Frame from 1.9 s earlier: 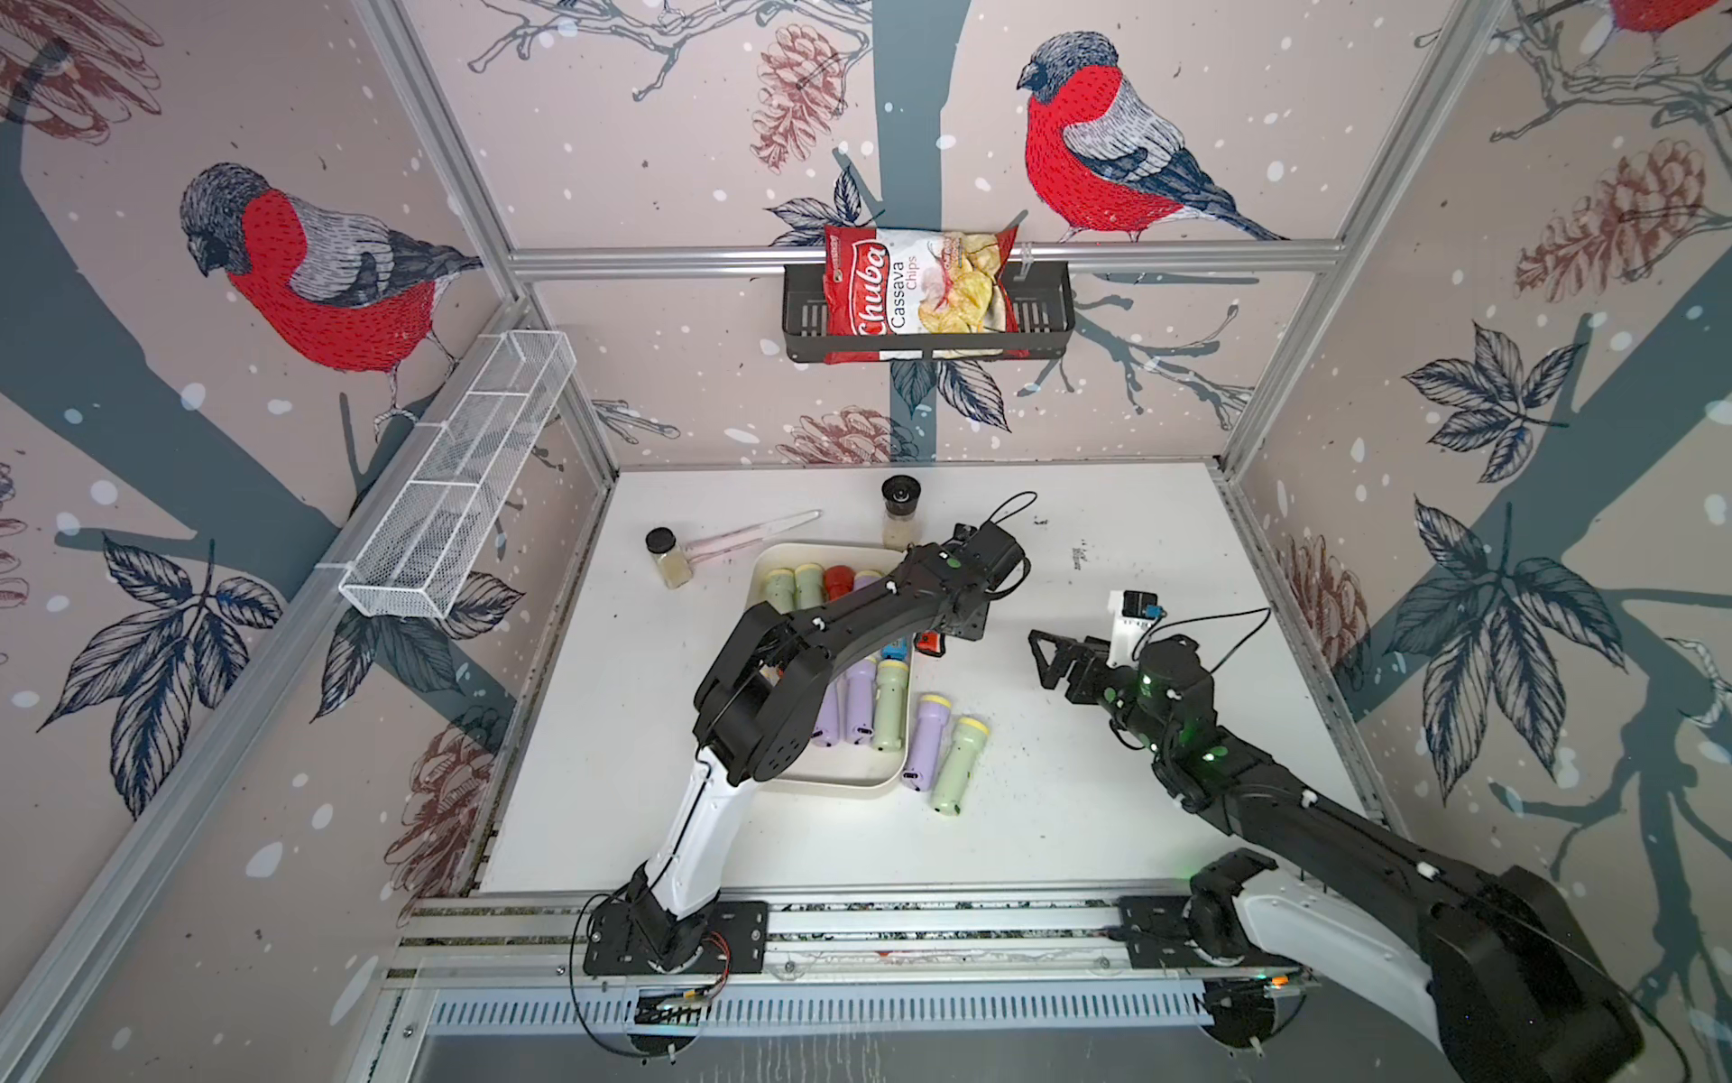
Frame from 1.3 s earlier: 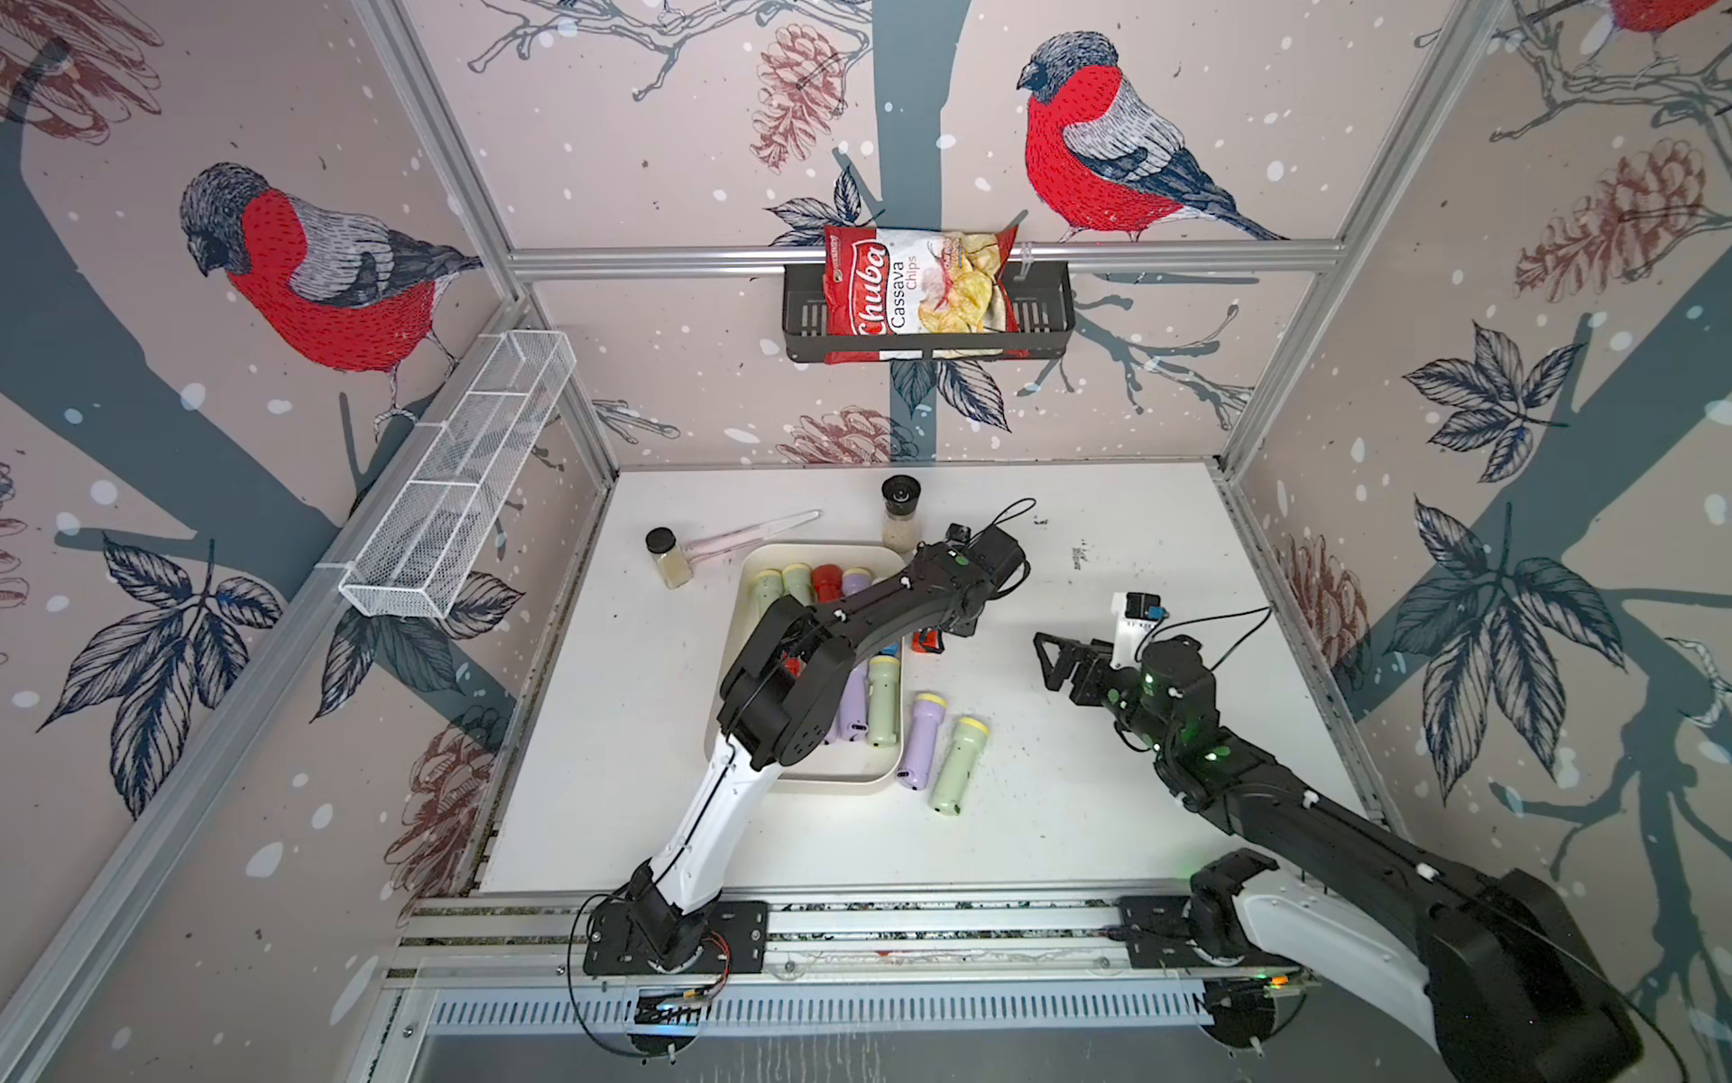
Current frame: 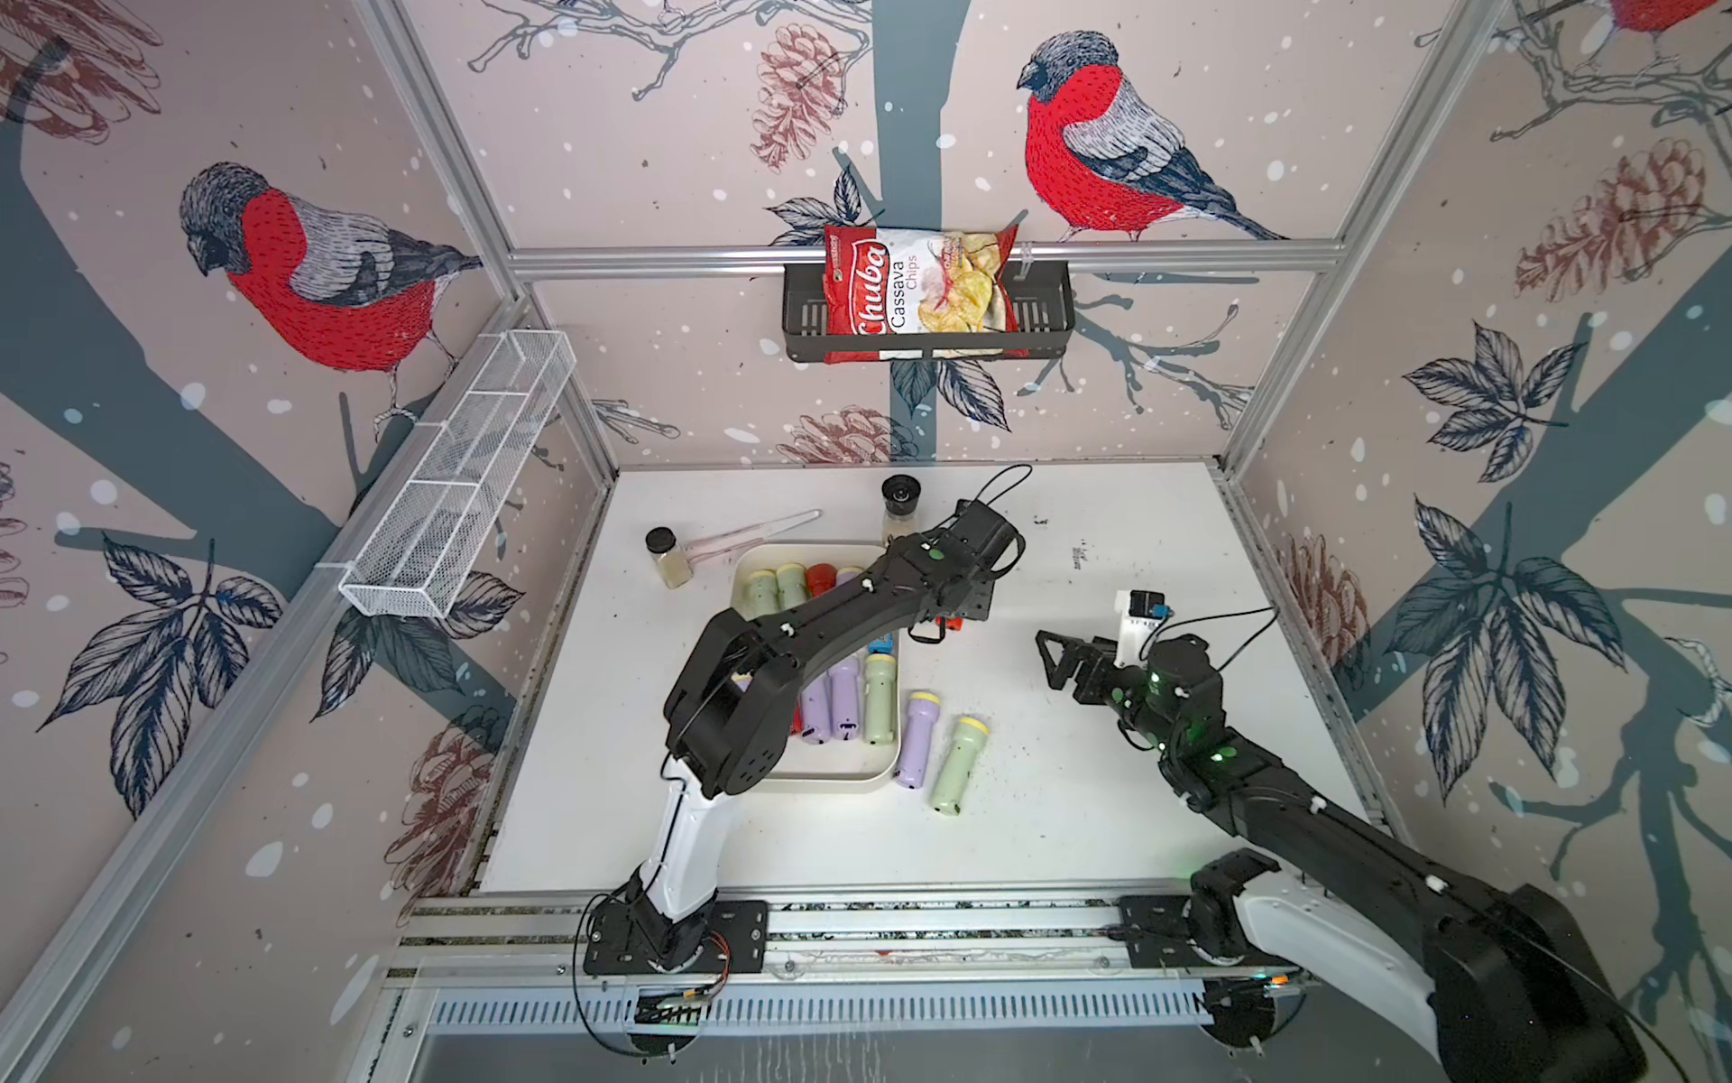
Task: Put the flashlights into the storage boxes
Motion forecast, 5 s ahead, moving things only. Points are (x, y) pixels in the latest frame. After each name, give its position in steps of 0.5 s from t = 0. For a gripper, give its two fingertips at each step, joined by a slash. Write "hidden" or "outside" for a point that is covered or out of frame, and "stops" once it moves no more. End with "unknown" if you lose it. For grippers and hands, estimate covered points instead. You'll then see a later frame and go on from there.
red flashlight with white logo: (953, 596) hidden hidden (752, 680) stops
robot's left gripper: (946, 588)/(969, 593) (884, 602)/(909, 606) (778, 650)/(803, 648) (737, 671)/(763, 667) (735, 674)/(759, 669) (742, 676)/(766, 671) (741, 673)/(765, 667) (747, 682)/(770, 675) (744, 685)/(776, 675) (776, 660)/(807, 655) (893, 696)/(925, 700)
robot's right gripper: (1039, 635)/(1092, 641) (1000, 641)/(1050, 637) (948, 641)/(998, 629) (935, 644)/(985, 629) (936, 644)/(986, 629) (938, 642)/(989, 628) (938, 644)/(989, 629) (940, 643)/(991, 628) (941, 641)/(992, 625) (961, 627)/(1014, 614) (1019, 635)/(1073, 634)

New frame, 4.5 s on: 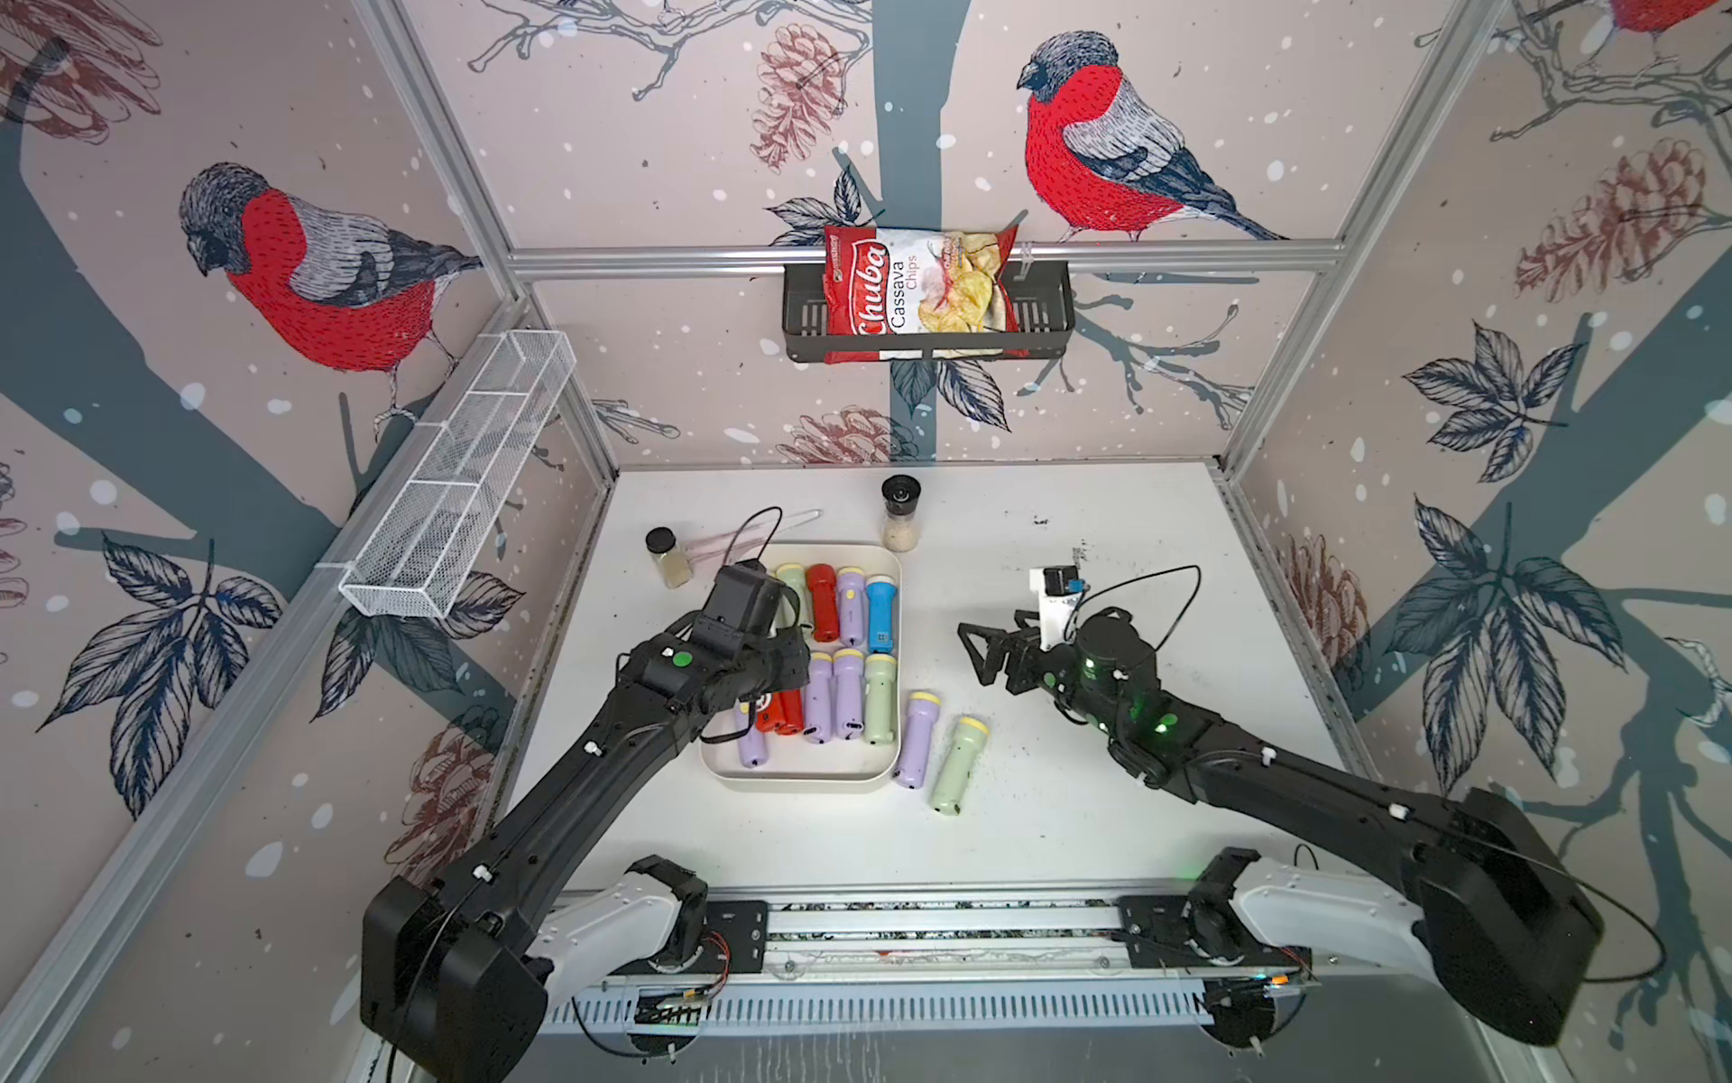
robot's left gripper: (776, 660)/(807, 655) (893, 696)/(925, 700) (929, 716)/(960, 723) (914, 728)/(948, 738) (917, 743)/(953, 752) (919, 751)/(952, 759) (931, 759)/(956, 764) (937, 730)/(963, 735) (915, 678)/(941, 681) (818, 657)/(844, 655) (787, 664)/(812, 661)
robot's right gripper: (961, 627)/(1014, 614) (1019, 635)/(1073, 634) (1046, 647)/(1102, 650) (1049, 649)/(1104, 653) (1048, 648)/(1104, 652) (1048, 648)/(1103, 651) (1046, 649)/(1101, 652) (1044, 650)/(1099, 653) (1037, 649)/(1091, 651) (1015, 649)/(1065, 646) (1000, 651)/(1049, 643)

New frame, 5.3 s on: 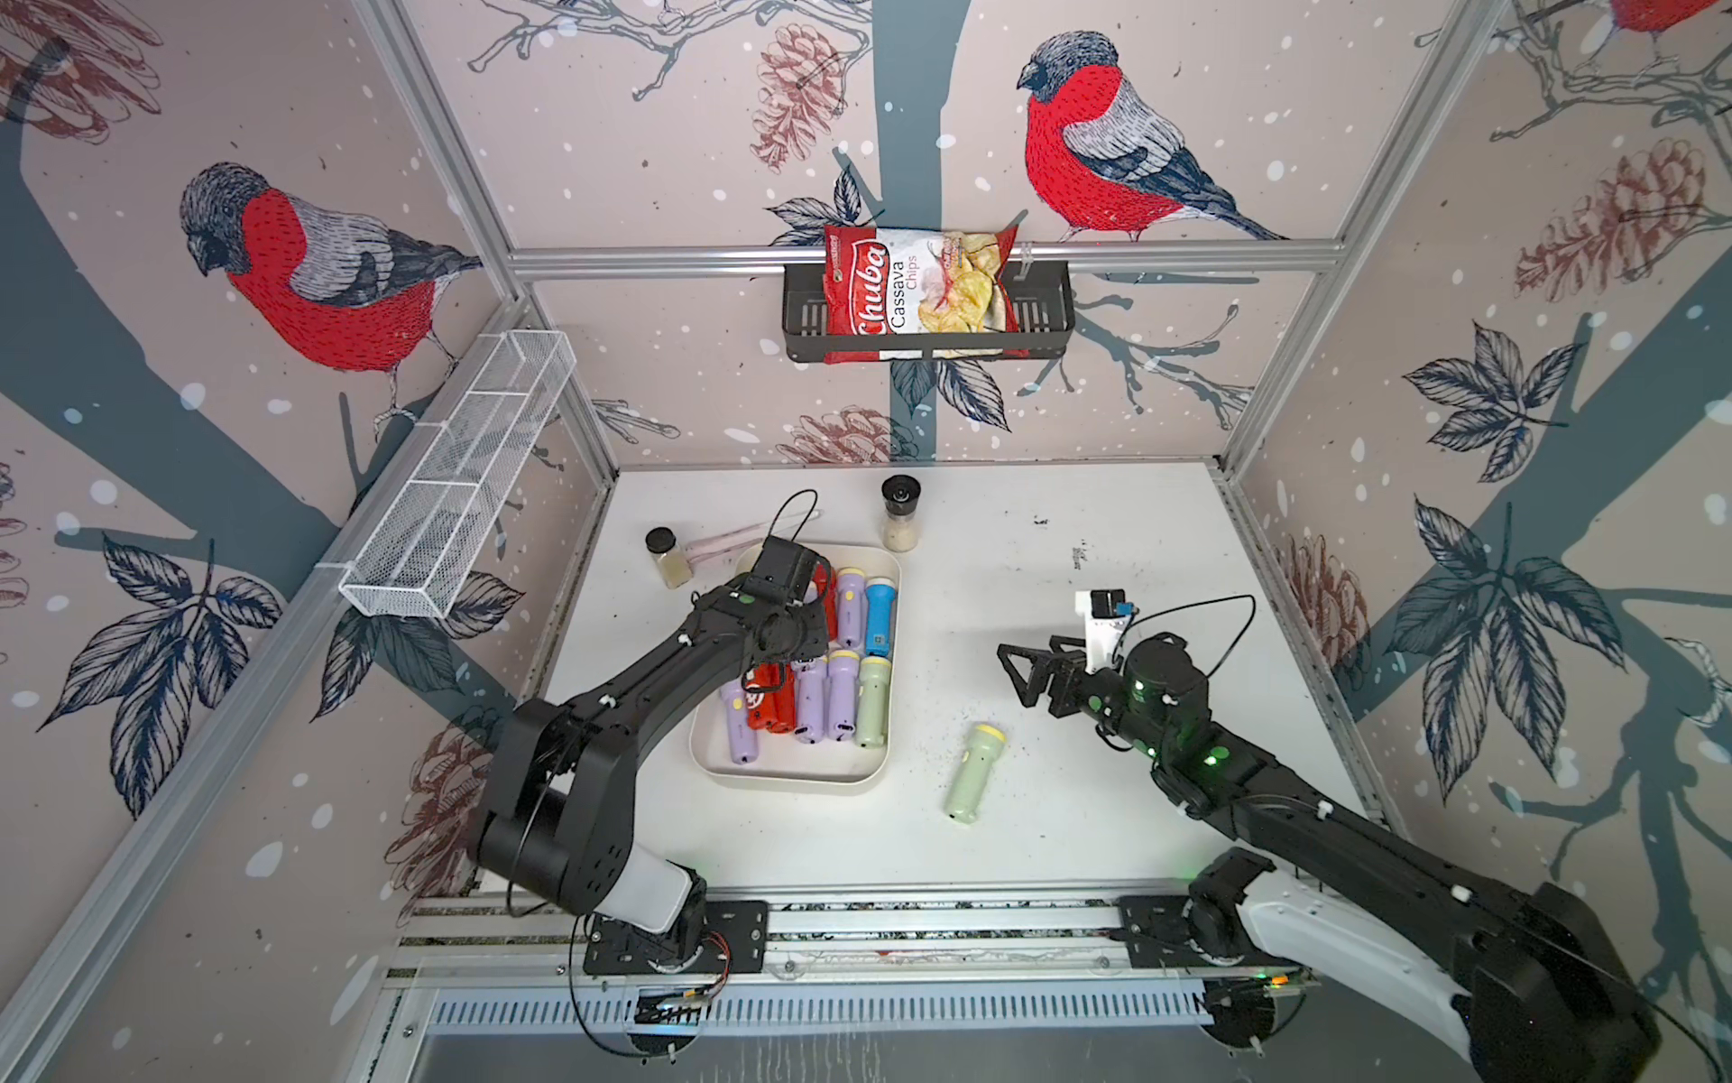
robot's left gripper: (790, 638)/(814, 635) (793, 612)/(816, 608) (790, 595)/(820, 590) (801, 583)/(833, 580) (824, 619)/(858, 619) (855, 649)/(889, 652) (915, 710)/(947, 717) (954, 763)/(987, 775) (954, 789)/(988, 802) stops
robot's right gripper: (1000, 649)/(1049, 641) (996, 651)/(1044, 642) (989, 652)/(1038, 641) (981, 645)/(1032, 638) (976, 642)/(1028, 637) (981, 645)/(1033, 641) (1009, 645)/(1062, 645) (1030, 646)/(1083, 651) stops

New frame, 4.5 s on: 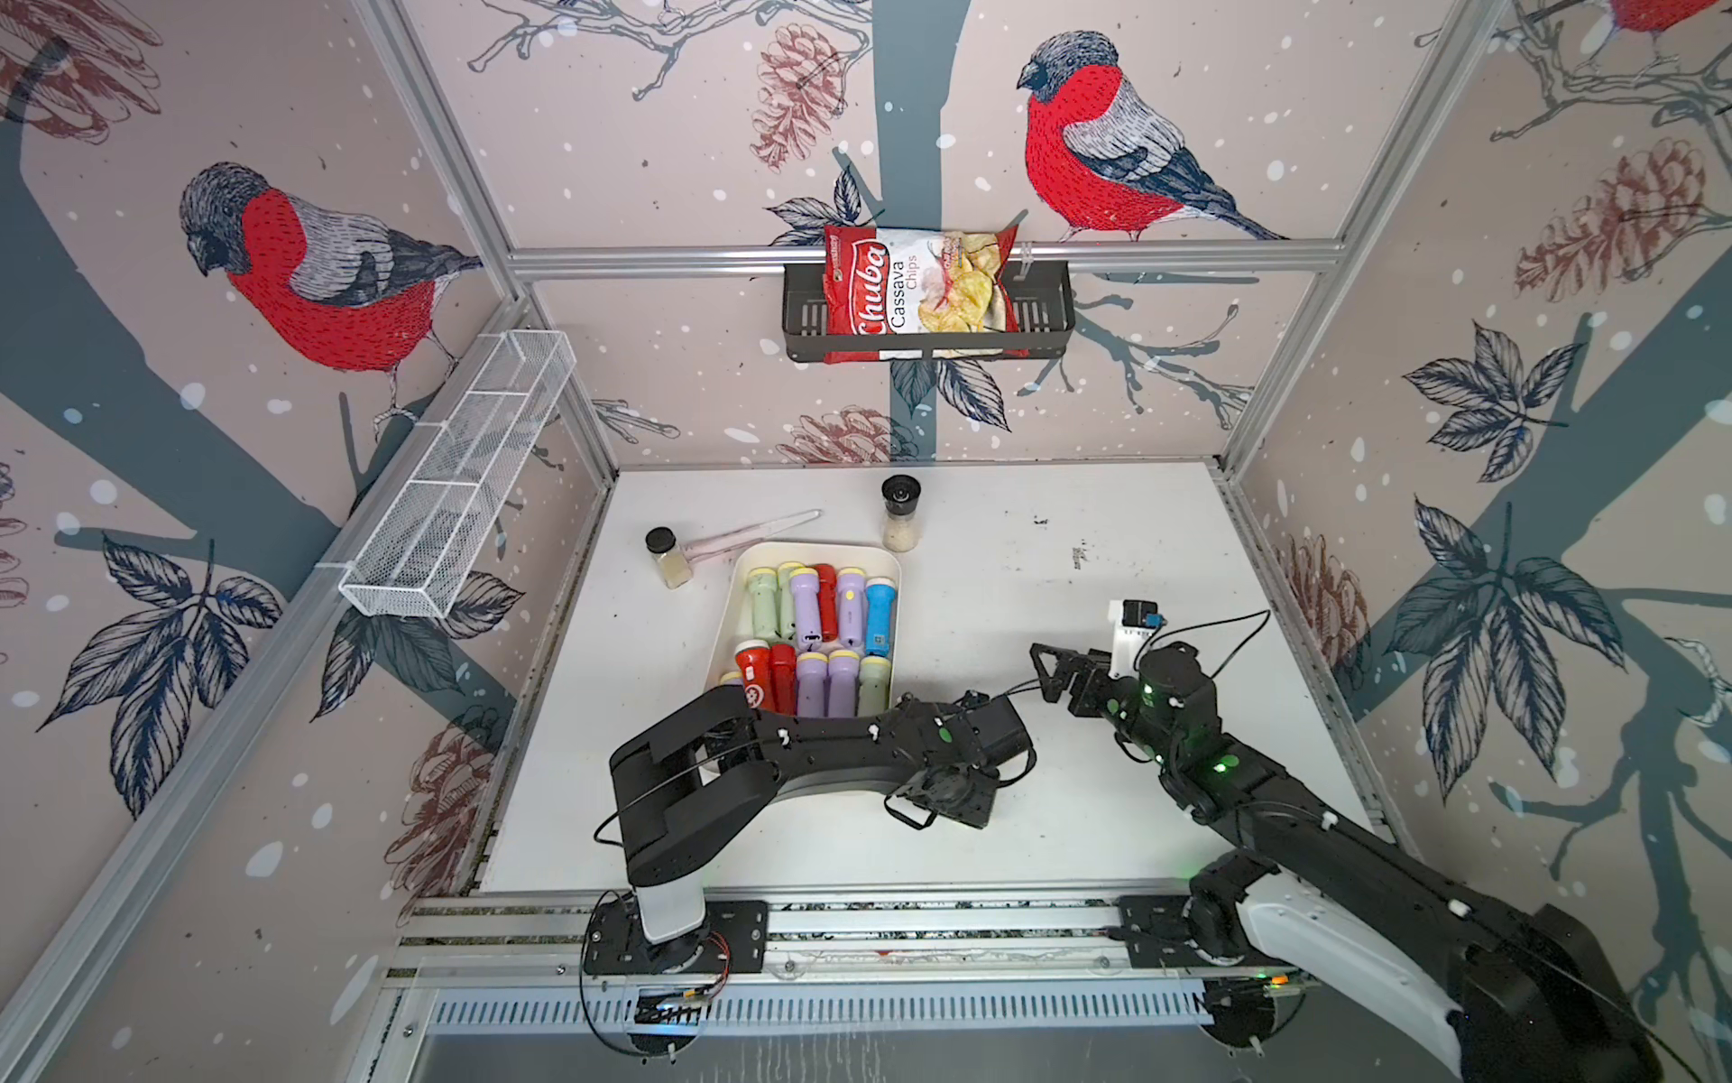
red flashlight with white logo: (755, 685) (755, 685) (755, 685) (755, 685) (755, 685) (755, 685) (755, 685) (755, 685) (771, 692) (787, 700) (791, 704)
green flashlight: hidden hidden (907, 644) hidden hidden (836, 597) (834, 604) (834, 604) (845, 603) stops
cream storage tray: (801, 666) (801, 666) (801, 666) (801, 666) (801, 666) (801, 666) (801, 666) (801, 666) (817, 665) (833, 664) (836, 663)
robot's left gripper: (948, 796)/(979, 807) (950, 787)/(978, 796) (906, 695)/(933, 698) (812, 641)/(837, 639) (821, 631)/(845, 629) (821, 615)/(845, 613) (793, 580)/(837, 575) (683, 628)/(732, 611) (713, 644)/(754, 626) (761, 634)/(798, 618) (841, 627)/(878, 618)
robot's right gripper: (1034, 648)/(1087, 654) (1029, 650)/(1082, 654) (982, 655)/(1029, 647) (953, 657)/(998, 644) (950, 658)/(996, 645) (955, 661)/(1001, 648) (956, 659)/(1002, 646) (952, 657)/(998, 644) (946, 654)/(991, 637) (975, 635)/(1023, 631) (1011, 625)/(1059, 630)

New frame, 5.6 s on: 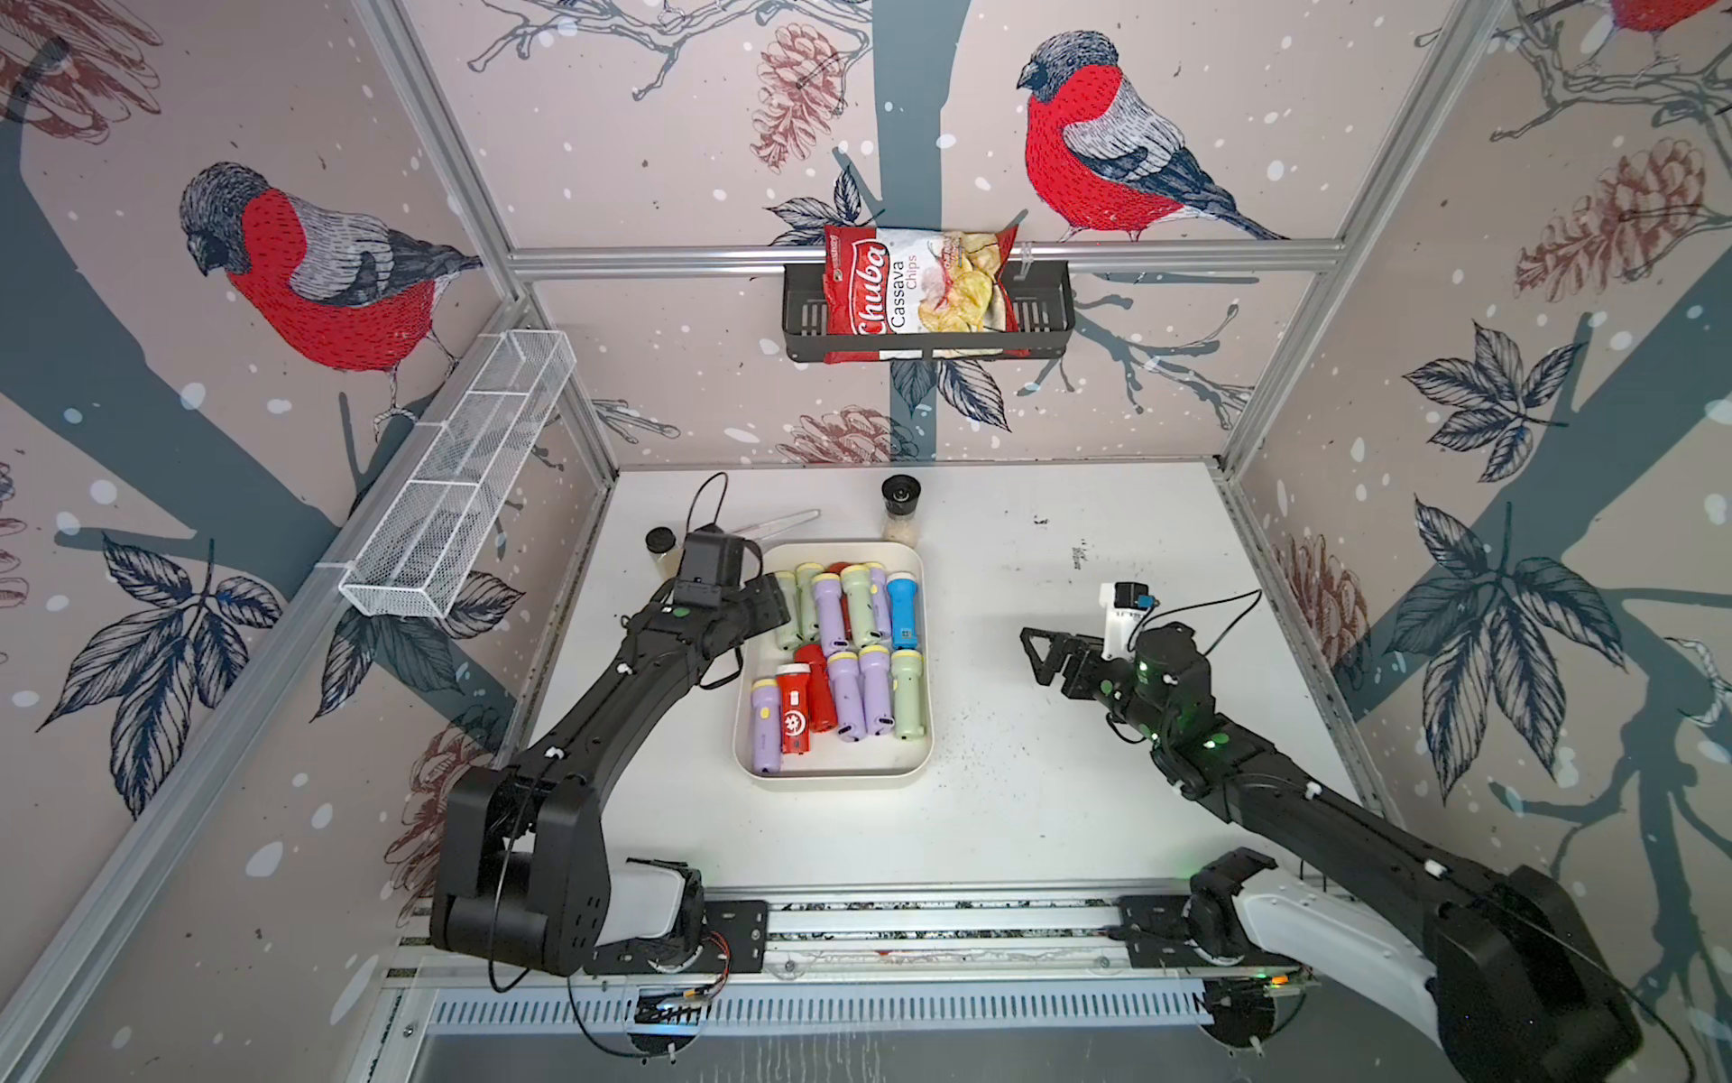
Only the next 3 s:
red flashlight with white logo: (793, 709) (793, 709) (862, 712) (936, 714) (950, 715) stops
purple flashlight: (831, 609) (831, 609) (887, 611) (940, 614) stops
green flashlight: (858, 601) (858, 601) (912, 601) (965, 601) stops
cream storage tray: (836, 663) (836, 663) (903, 663) (970, 663) stops
robot's left gripper: (739, 614)/(781, 598) (753, 642)/(796, 622) (815, 652)/(855, 638) (867, 638)/(920, 629) (694, 627)/(761, 608) (653, 635)/(720, 617) (645, 625)/(711, 607)
robot's right gripper: (1024, 633)/(1073, 639) (1021, 636)/(1071, 643) (1021, 639)/(1070, 645) (1039, 630)/(1090, 637) (1152, 598)/(1214, 622) (1144, 621)/(1211, 630) (1130, 604)/(1196, 605)

